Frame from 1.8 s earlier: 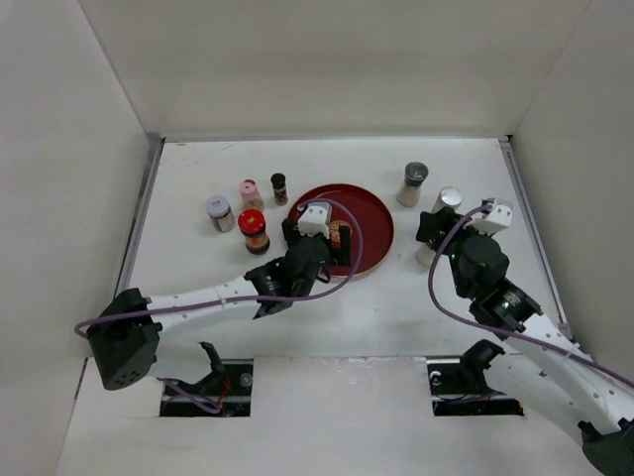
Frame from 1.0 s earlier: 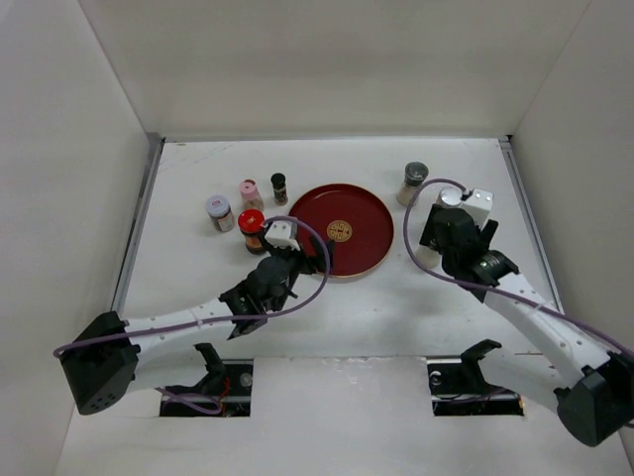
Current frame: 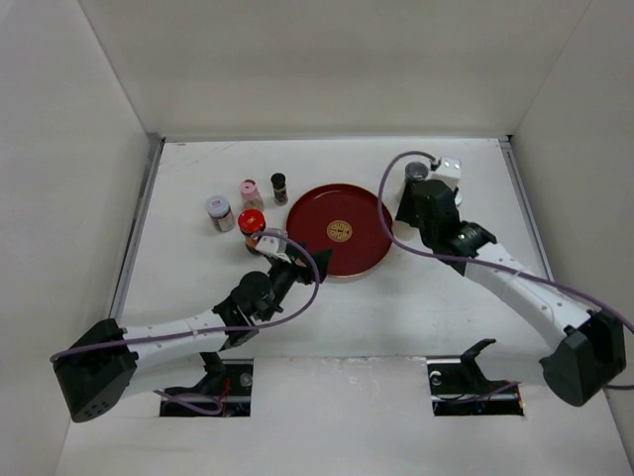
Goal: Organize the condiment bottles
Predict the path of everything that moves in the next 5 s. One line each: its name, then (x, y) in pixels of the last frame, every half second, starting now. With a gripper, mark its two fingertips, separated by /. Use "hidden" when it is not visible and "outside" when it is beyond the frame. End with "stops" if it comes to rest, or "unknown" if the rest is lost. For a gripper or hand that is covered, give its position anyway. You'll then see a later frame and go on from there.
white bottle with black cap: (407, 219) (378, 203) (351, 187) stops
grinder with grey cap: (412, 184) (412, 184) (412, 184) (412, 184) (412, 184) (412, 184) (388, 198) (374, 206) stops
robot's left gripper: (306, 241)/(330, 247) (287, 234)/(311, 238) stops
robot's right gripper: (404, 202)/(428, 206) (344, 182)/(365, 180) (342, 168)/(374, 167) (407, 163)/(440, 167) (399, 176)/(429, 177) (407, 171)/(430, 173) (374, 173)/(399, 173) (367, 197)/(391, 195) (392, 178)/(428, 181) (439, 196)/(472, 207) (437, 201)/(459, 207)

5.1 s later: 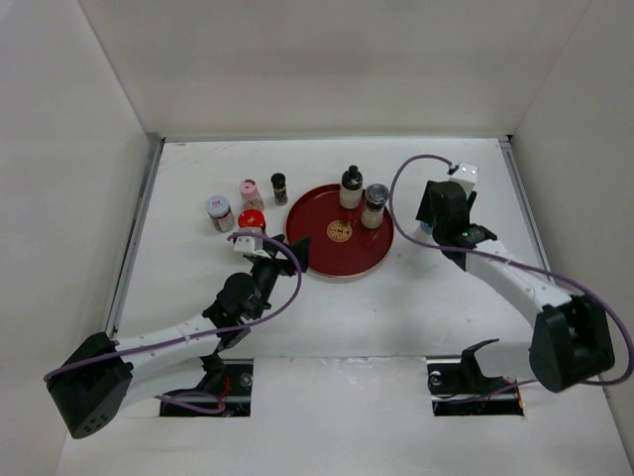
silver-lidded shaker with blue label: (433, 218) (389, 230) (375, 235) stops
sauce jar with red lid: (254, 231) (254, 231) (254, 231) (254, 231) hidden hidden hidden hidden hidden hidden (320, 189)
robot's left gripper: (283, 234)/(308, 236) (283, 234)/(307, 236) (283, 234)/(307, 236) (274, 219)/(301, 217) (229, 225)/(265, 213) (233, 228)/(267, 219) (239, 227)/(264, 221) (265, 205)/(293, 202) (307, 191)/(332, 192) (308, 179)/(338, 180) (282, 162)/(315, 157)
robot's right gripper: (428, 205)/(451, 210) (381, 222)/(404, 222) (366, 224)/(390, 223) (363, 214)/(398, 214) (382, 220)/(398, 220) (360, 234)/(392, 230) (357, 236)/(389, 231) (362, 235)/(394, 231) (371, 230)/(401, 229) (368, 232)/(399, 230) (376, 232)/(390, 231)

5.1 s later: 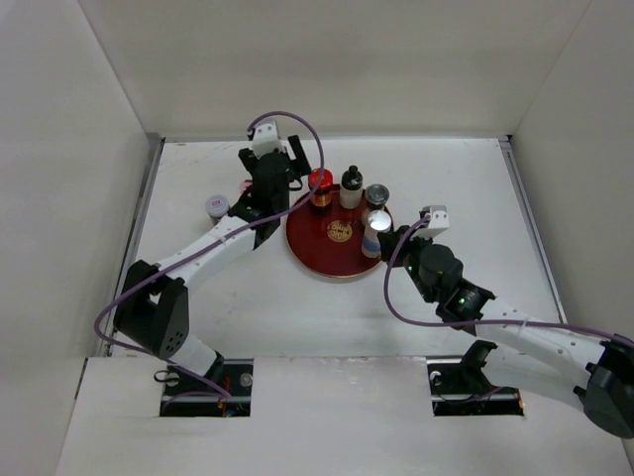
robot's left gripper: (268, 158)/(299, 151) (263, 182)/(289, 177) (270, 178)/(289, 175) (271, 182)/(284, 179) (301, 193)/(317, 193) (334, 199)/(349, 200) (332, 200)/(359, 202) (303, 188)/(334, 187) (233, 187)/(259, 179) (239, 186)/(256, 181) (241, 187)/(256, 183)
robot's right gripper: (379, 232)/(387, 232) (371, 233)/(394, 231) (371, 233)/(394, 231) (370, 232)/(394, 231) (373, 231)/(400, 230) (385, 226)/(414, 228) (387, 224)/(416, 228) (391, 225)/(411, 227) stops

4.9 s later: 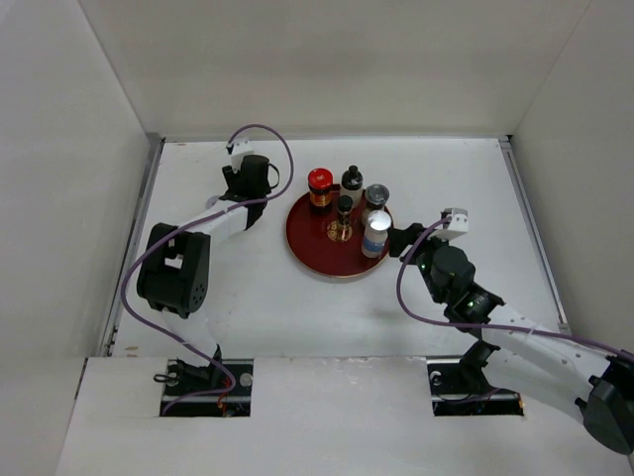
robot's left gripper: (240, 187)/(256, 183) (248, 178)/(265, 173) (287, 194)/(304, 192) (301, 211)/(318, 210) (280, 211)/(312, 208) (209, 207)/(240, 189) (204, 221)/(231, 205) (211, 217)/(230, 206) (250, 233)/(275, 229) (317, 236)/(341, 238) (322, 237)/(355, 241)
robot's right gripper: (389, 228)/(408, 230) (389, 228)/(408, 230) (389, 227)/(409, 229) (389, 227)/(410, 229) (388, 227)/(410, 229) (387, 227)/(412, 229) (384, 227)/(413, 230) (384, 227)/(413, 230) (384, 227)/(413, 230) (391, 222)/(419, 226) (393, 223)/(422, 227)

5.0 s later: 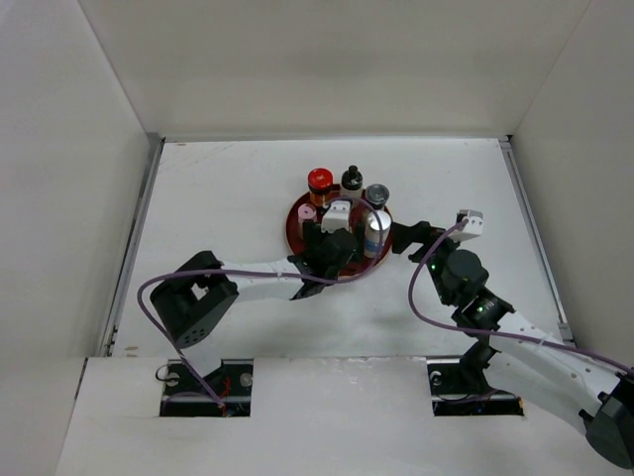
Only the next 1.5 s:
robot's left gripper: (321, 236)/(356, 240) (264, 207)/(303, 199) (225, 233)/(259, 216) (221, 243)/(252, 224)
robot's right gripper: (393, 223)/(422, 227) (402, 224)/(413, 226) (390, 227)/(418, 230) (409, 229)/(438, 235)

